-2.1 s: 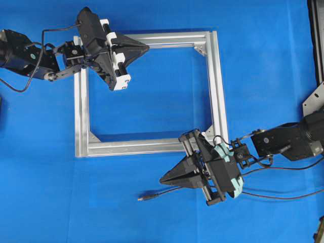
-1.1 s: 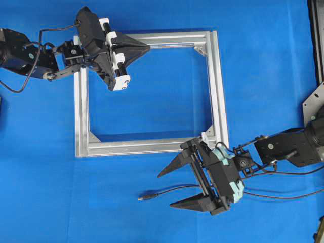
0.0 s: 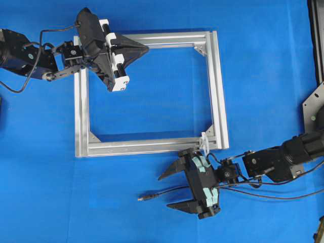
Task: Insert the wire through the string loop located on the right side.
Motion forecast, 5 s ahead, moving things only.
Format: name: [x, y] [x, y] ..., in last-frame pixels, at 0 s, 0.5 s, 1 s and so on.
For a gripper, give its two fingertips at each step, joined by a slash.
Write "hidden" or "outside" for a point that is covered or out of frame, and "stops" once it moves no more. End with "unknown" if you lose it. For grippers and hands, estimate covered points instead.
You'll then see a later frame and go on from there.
black wire with plug: [230, 190] [230, 189] [230, 189] [230, 189] [230, 189] [230, 189] [230, 189] [246, 180] [259, 169] [269, 160] [267, 141]
robot's right gripper: [167, 208]/[160, 180] [165, 195]/[164, 192] [164, 194]/[163, 193] [167, 196]/[166, 196] [167, 197]/[167, 196] [167, 197]/[167, 196] [167, 197]/[167, 196] [191, 189]/[190, 188] [238, 173]/[237, 172] [249, 167]/[249, 166] [239, 146]/[239, 145]

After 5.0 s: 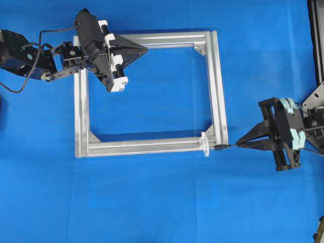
black wire with plug: [267, 141] [266, 140] [266, 139] [266, 139] [266, 139] [266, 139] [264, 140] [256, 146] [253, 147] stops
robot's left gripper: [146, 52]/[147, 54] [146, 52]/[147, 54] [146, 52]/[147, 54] [146, 52]/[147, 54] [146, 52]/[147, 54] [146, 52]/[147, 54] [146, 52]/[147, 54] [146, 52]/[146, 54] [146, 52]/[147, 54] [149, 93]/[150, 95] [145, 145]/[145, 147]
robot's right gripper: [239, 146]/[239, 145] [238, 143]/[238, 142] [238, 143]/[238, 142] [238, 143]/[238, 142] [239, 143]/[238, 142] [238, 143]/[238, 142] [236, 143]/[236, 142] [215, 147]/[215, 147] [211, 148]/[211, 147] stops

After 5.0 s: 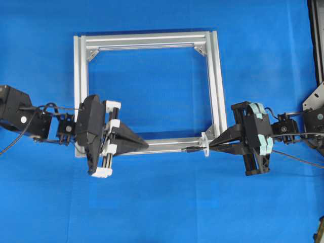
robot's left gripper: [145, 145]/[144, 148] [160, 147]/[160, 149] [196, 147]/[196, 149] [195, 141]/[194, 156] [195, 132]/[194, 167] [193, 135]/[192, 169] [193, 136]/[192, 169] [193, 136]/[192, 170] [193, 141]/[192, 167] [195, 150]/[194, 156] [195, 150]/[195, 156]

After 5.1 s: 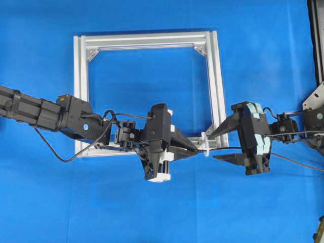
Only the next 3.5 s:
black wire with plug: [253, 149] [252, 150] [229, 151] [205, 153] [199, 151] [200, 151] [202, 147] [202, 147]
robot's left gripper: [195, 151]/[195, 156] [192, 151]/[192, 156] [145, 141]/[145, 146] [93, 136]/[92, 141] [81, 143]/[80, 148] [83, 144]/[81, 149] [86, 131]/[78, 163] [89, 128]/[81, 162]
robot's right gripper: [213, 159]/[210, 137] [215, 164]/[211, 132] [214, 164]/[210, 132] [214, 164]/[209, 132] [213, 164]/[209, 132] [213, 164]/[209, 133] [213, 164]/[209, 133] [219, 157]/[215, 123]

